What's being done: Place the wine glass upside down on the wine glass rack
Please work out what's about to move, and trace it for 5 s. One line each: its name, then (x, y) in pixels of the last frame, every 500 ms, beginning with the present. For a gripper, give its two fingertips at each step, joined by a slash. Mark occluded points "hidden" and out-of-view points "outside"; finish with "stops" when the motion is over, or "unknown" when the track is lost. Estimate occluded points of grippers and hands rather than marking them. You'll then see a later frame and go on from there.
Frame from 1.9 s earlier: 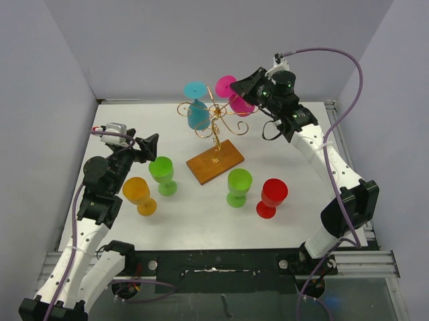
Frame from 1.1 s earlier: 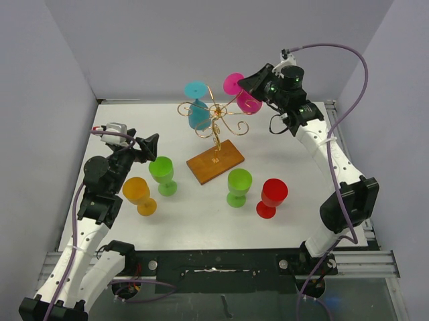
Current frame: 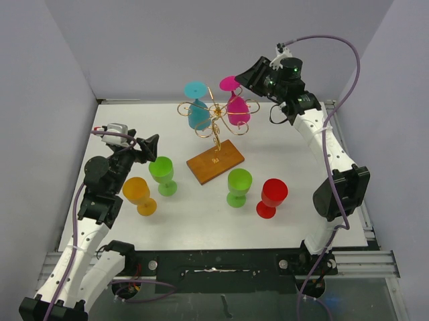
red wine glass: (272, 197) (272, 197) (272, 197) (272, 197) (274, 195) (275, 185) (288, 148) (304, 104) (273, 99) (234, 104) (232, 100)
robot's left gripper: (136, 130)/(156, 134) (136, 130)/(156, 134) (137, 130)/(157, 134) (141, 130)/(160, 135) (138, 128)/(157, 133) (139, 128)/(157, 133) (145, 117)/(161, 124) (163, 93)/(172, 100) (199, 97)/(204, 97) (211, 97)/(215, 93) (206, 87)/(207, 84)
robot's right gripper: (237, 78)/(242, 81) (236, 76)/(245, 81) (265, 106)/(278, 112) (283, 172)/(295, 175) (284, 190)/(289, 191) (291, 184)/(291, 184) (302, 151)/(302, 151) (321, 111)/(321, 111) (293, 102)/(293, 102) (255, 103)/(255, 103) (252, 101)/(252, 101)

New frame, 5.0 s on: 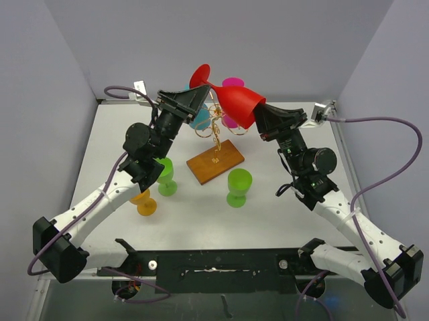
red wine glass: (232, 100) (228, 100) (226, 101) (224, 101) (225, 104) (229, 118) (233, 131) (234, 130) (241, 128) (270, 120) (285, 108)
robot's left gripper: (206, 87)/(207, 84) (208, 84)/(208, 81) (207, 81)/(207, 80) (206, 75)/(206, 75) (212, 77)/(213, 78) (236, 111)/(236, 112) (239, 122)/(240, 122) (240, 122)/(240, 123) (240, 122)/(241, 129) (227, 111)/(232, 128) (173, 103)/(188, 109)
robot's right gripper: (253, 101)/(253, 101) (247, 102)/(247, 102) (245, 105)/(245, 104) (243, 114)/(248, 111) (261, 117)/(273, 113) (261, 96)/(274, 94) (248, 107)/(256, 103) (243, 110)/(244, 110) (250, 115)/(250, 115) (278, 109)/(278, 109) (292, 91)/(292, 91)

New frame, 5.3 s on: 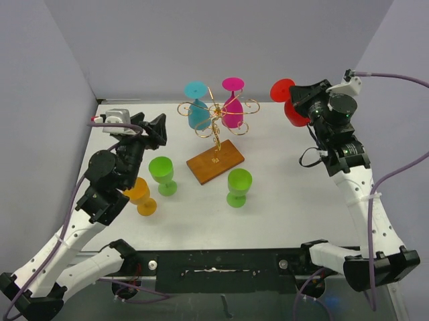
red wine glass: (292, 102) (270, 103) (260, 103) (248, 100) (243, 105) (246, 112) (255, 114) (259, 114) (256, 115) (249, 118) (244, 121)
robot's left gripper: (144, 113)/(162, 113) (142, 132)/(162, 133) (143, 132)/(162, 134) (143, 133)/(162, 134) (144, 133)/(163, 134) (144, 133)/(163, 135) (145, 133)/(164, 134) (145, 133)/(164, 134) (150, 133)/(168, 136) stops
robot's right gripper: (291, 88)/(291, 88) (271, 88)/(271, 88) (261, 87)/(261, 87) (251, 86)/(251, 86) (245, 91)/(245, 91) (246, 97)/(246, 97) (254, 99)/(254, 99) (257, 97)/(257, 97) (257, 97)/(257, 97) (254, 96)/(257, 98) (252, 97)/(264, 103)

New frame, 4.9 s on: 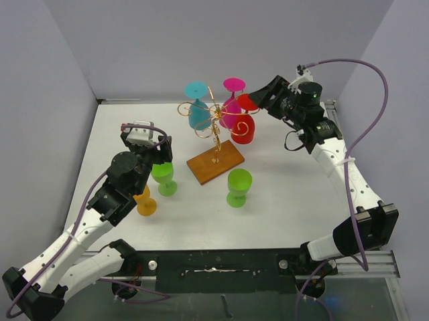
green wine glass: (239, 186) (239, 186) (239, 186) (239, 186) (239, 186) (230, 180) (211, 165) (201, 132) (193, 102) (188, 103) (182, 107)
robot's left gripper: (150, 133)/(168, 136) (150, 133)/(169, 136) (156, 135)/(174, 139) (157, 135)/(175, 139) (157, 135)/(175, 139) (159, 136)/(177, 140) (156, 128)/(176, 131) (141, 123)/(159, 125) (146, 117)/(158, 117) (164, 110)/(168, 107) (162, 106)/(164, 104)
robot's right gripper: (251, 95)/(261, 102) (261, 115)/(274, 119) (254, 158)/(267, 159) (249, 181)/(258, 181) (252, 178)/(253, 178) (249, 172)/(249, 172) (227, 156)/(227, 156) (224, 115)/(224, 115) (220, 96)/(220, 96) (216, 95)/(216, 95) (209, 102)/(209, 102)

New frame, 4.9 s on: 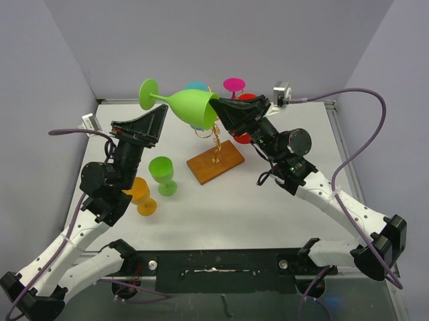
green wine glass: (183, 105) (179, 112) (180, 115) (181, 119) (181, 120) (182, 122) (183, 129) (183, 140) (184, 148) stops
robot's left gripper: (162, 106)/(164, 104) (163, 106)/(163, 104) (162, 106)/(162, 104) (162, 104)/(161, 103) (162, 103)/(161, 103) (160, 102)/(160, 102) (159, 105)/(160, 105) (174, 121)/(175, 122) (190, 138)/(190, 138) stops
robot's right gripper: (212, 99)/(212, 99) (207, 105)/(207, 105) (207, 111)/(207, 111) (208, 115)/(208, 115) (209, 118)/(209, 118) (212, 124)/(218, 118) (219, 123)/(229, 116) (215, 116)/(224, 108) (200, 119)/(208, 114) (192, 127)/(196, 125) (191, 129)/(191, 129)

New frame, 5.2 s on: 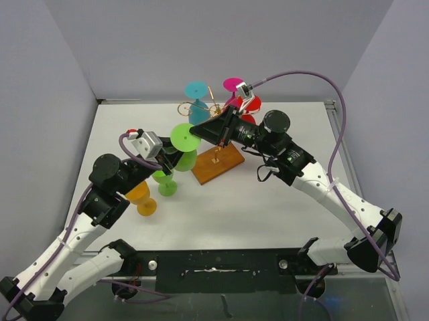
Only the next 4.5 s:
green wine glass: (185, 146) (190, 148) (200, 159) (217, 162) (239, 160) (255, 152) (265, 141) (254, 135) (247, 131) (244, 130)
robot's left gripper: (188, 139)/(189, 140) (180, 138)/(191, 150) (174, 147)/(186, 161) (168, 147)/(181, 159) (152, 145)/(167, 152) (148, 148)/(163, 152) (154, 149)/(169, 152) (145, 146)/(159, 148) (150, 146)/(163, 149) (150, 146)/(163, 149)
robot's right gripper: (190, 130)/(191, 130) (190, 131)/(190, 131) (199, 145)/(199, 145) (224, 153)/(224, 153) (243, 151)/(243, 151) (261, 137)/(261, 137) (273, 122)/(273, 123) (262, 116)/(262, 116) (255, 113)/(255, 113) (252, 113)/(252, 113)

